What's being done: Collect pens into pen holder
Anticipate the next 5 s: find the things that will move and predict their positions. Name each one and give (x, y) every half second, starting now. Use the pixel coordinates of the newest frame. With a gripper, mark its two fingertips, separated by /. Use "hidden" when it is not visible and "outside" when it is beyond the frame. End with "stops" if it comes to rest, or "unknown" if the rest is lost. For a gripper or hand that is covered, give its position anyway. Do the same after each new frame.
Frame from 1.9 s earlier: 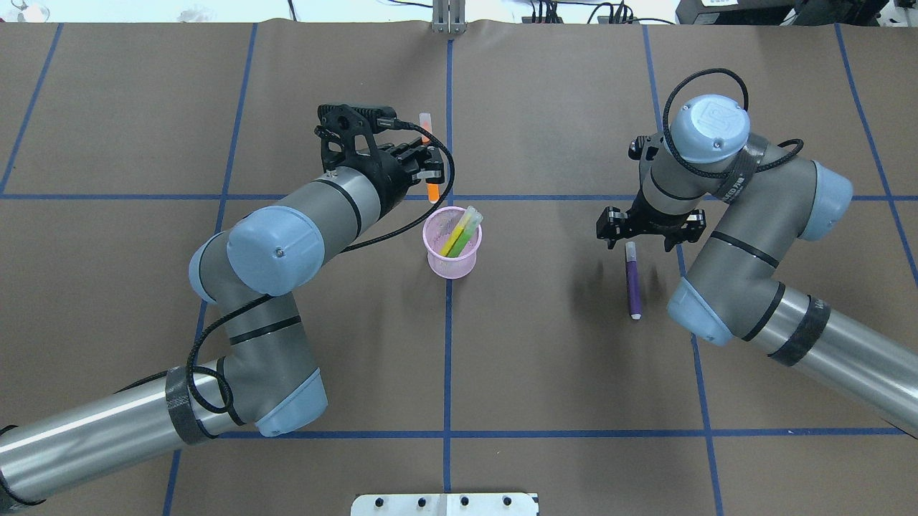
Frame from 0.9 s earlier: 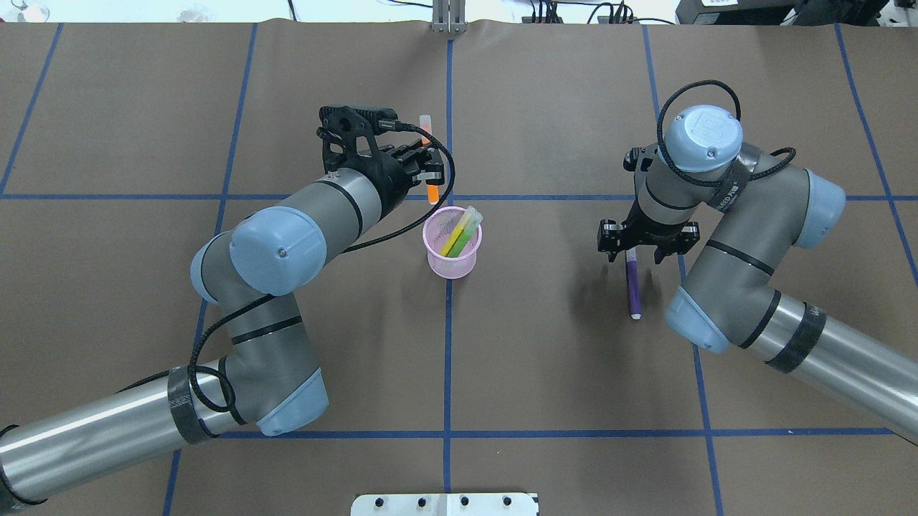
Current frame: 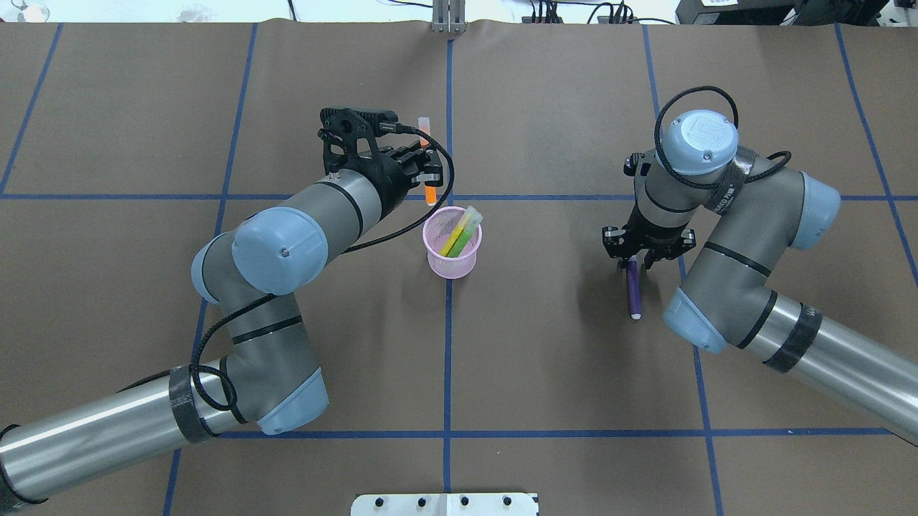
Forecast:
orange highlighter pen: (427, 162) (427, 162) (427, 162) (428, 160) (429, 159) (429, 159) (429, 159) (431, 160) (436, 162) (442, 183) (447, 214)
purple highlighter pen: (633, 281) (633, 281) (633, 281) (633, 281) (633, 281) (633, 281) (633, 281) (631, 276) (628, 267) (629, 246) (628, 224)
robot's left gripper: (424, 146)/(434, 148) (424, 146)/(434, 148) (424, 146)/(434, 148) (425, 145)/(435, 147) (425, 145)/(435, 146) (425, 145)/(435, 146) (425, 145)/(435, 146) (425, 144)/(435, 145) (432, 146)/(442, 148) (439, 167)/(449, 168) (446, 198)/(456, 200)
robot's right gripper: (620, 266)/(644, 267) (622, 267)/(644, 268) (621, 267)/(643, 268) (621, 267)/(640, 268) (623, 269)/(638, 269) (621, 269)/(639, 270) (621, 270)/(639, 271) (624, 271)/(634, 271) (618, 256)/(628, 256) (619, 230)/(629, 231) (618, 210)/(628, 210)

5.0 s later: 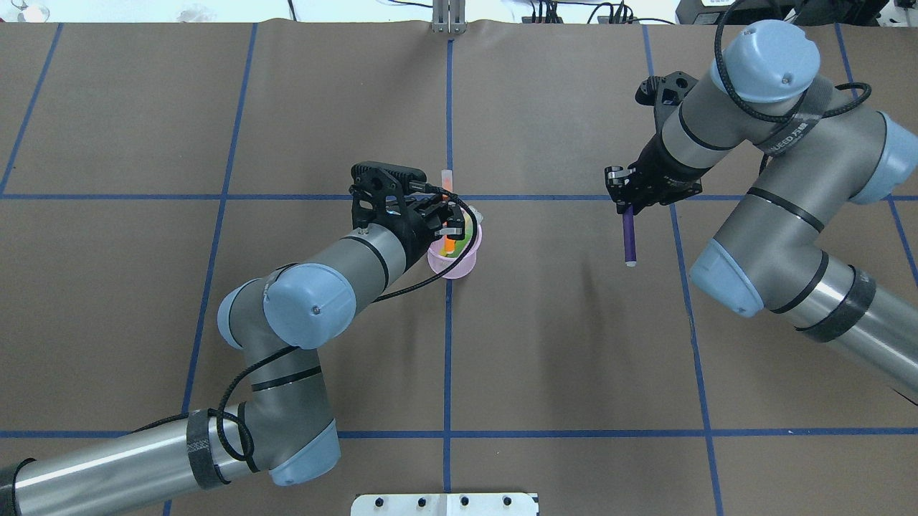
orange highlighter pen: (448, 214) (444, 228) stops
purple highlighter pen: (628, 225) (616, 193) (597, 148) (575, 120) (537, 147) (499, 174) (472, 196) (466, 199) (458, 206) (452, 218) (445, 231)
robot's left gripper: (446, 197)/(455, 199) (441, 203)/(466, 208) (422, 168)/(472, 177) (328, 98)/(375, 100) (254, 87)/(300, 90) (234, 87)/(279, 90) (227, 88)/(272, 90) stops
robot's right gripper: (618, 210)/(628, 211) (606, 179)/(617, 179) (588, 133)/(598, 133) (561, 103)/(572, 102) (513, 111)/(523, 110) (473, 155)/(484, 153) (464, 183)/(474, 180) (455, 186)/(465, 182) (447, 194)/(457, 190) (446, 197)/(457, 193) (427, 200)/(468, 187)

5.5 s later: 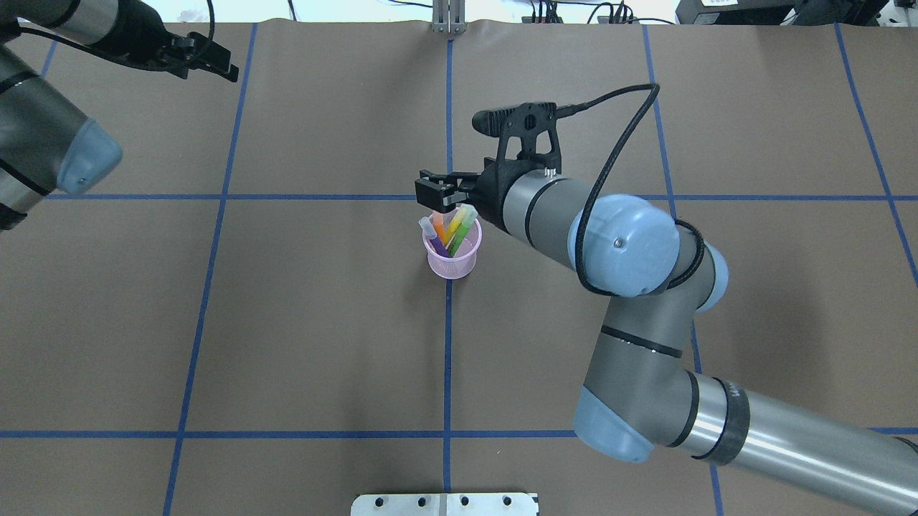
robot's left gripper: (191, 74)/(236, 77) (117, 48)/(167, 63) (4, 74)/(54, 98) outside outside outside outside outside outside outside outside
robot's right gripper: (422, 178)/(480, 166) (512, 127)/(573, 125) (692, 103)/(749, 112) (816, 140)/(876, 144) (891, 136)/outside outside outside outside outside outside outside

